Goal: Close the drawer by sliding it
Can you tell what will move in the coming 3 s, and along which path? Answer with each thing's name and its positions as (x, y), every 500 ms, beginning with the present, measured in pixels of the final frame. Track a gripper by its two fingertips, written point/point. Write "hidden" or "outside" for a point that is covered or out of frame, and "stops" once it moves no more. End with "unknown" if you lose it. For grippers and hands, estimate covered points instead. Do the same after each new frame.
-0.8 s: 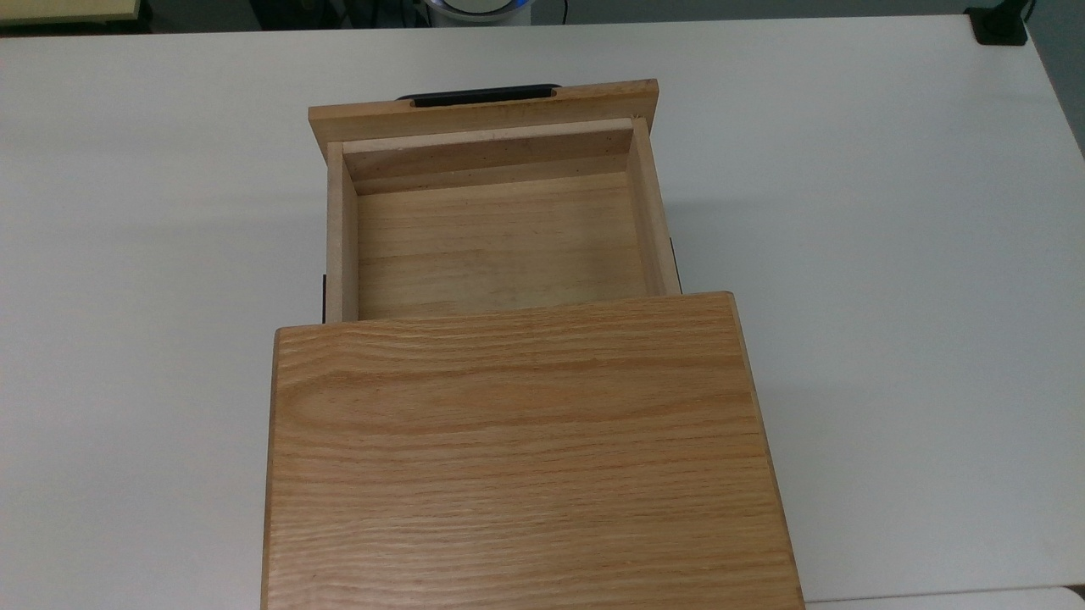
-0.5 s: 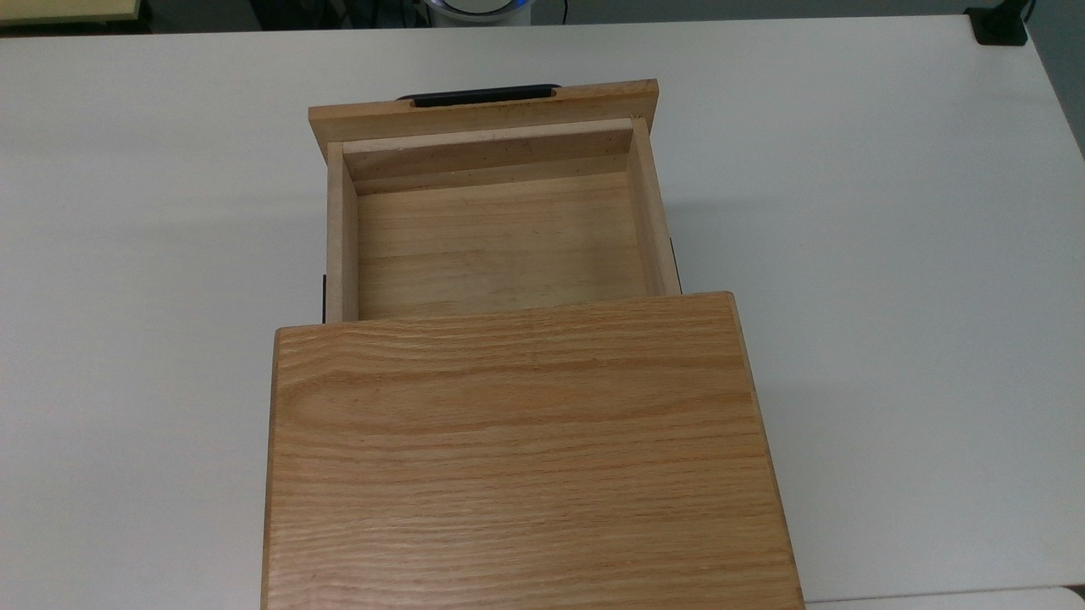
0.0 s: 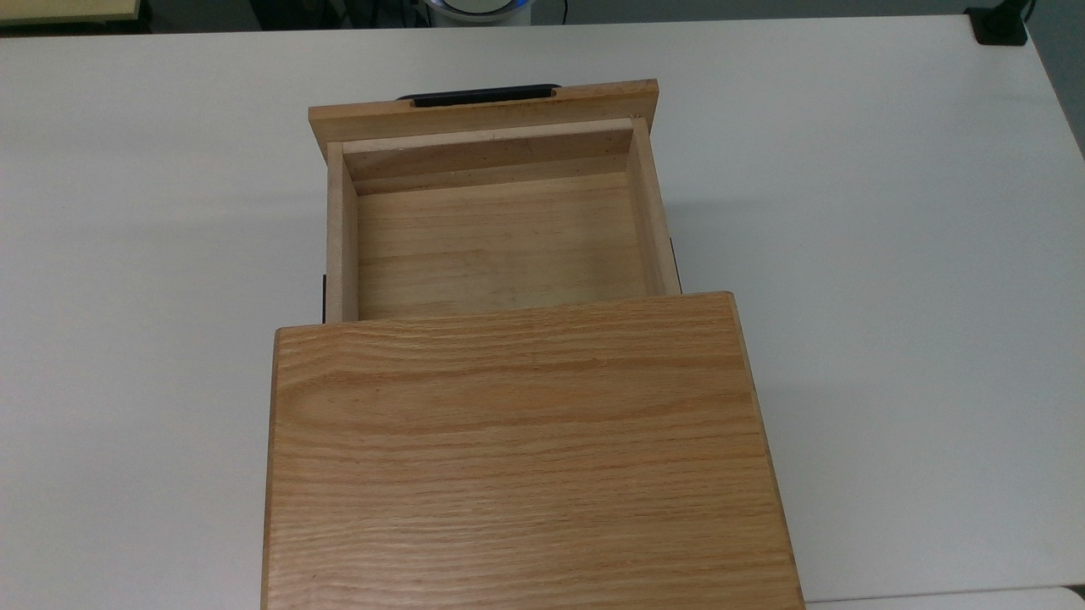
wooden drawer with black handle: (498, 227) (498, 227) (498, 227) (504, 295) (514, 403) (518, 441) (520, 464)
black robot gripper: outside (426, 27)/(436, 25) (472, 82)/(482, 81) (495, 167)/(505, 167) (503, 260)/(513, 260) (494, 289)/(515, 288) (487, 307)/(515, 305)

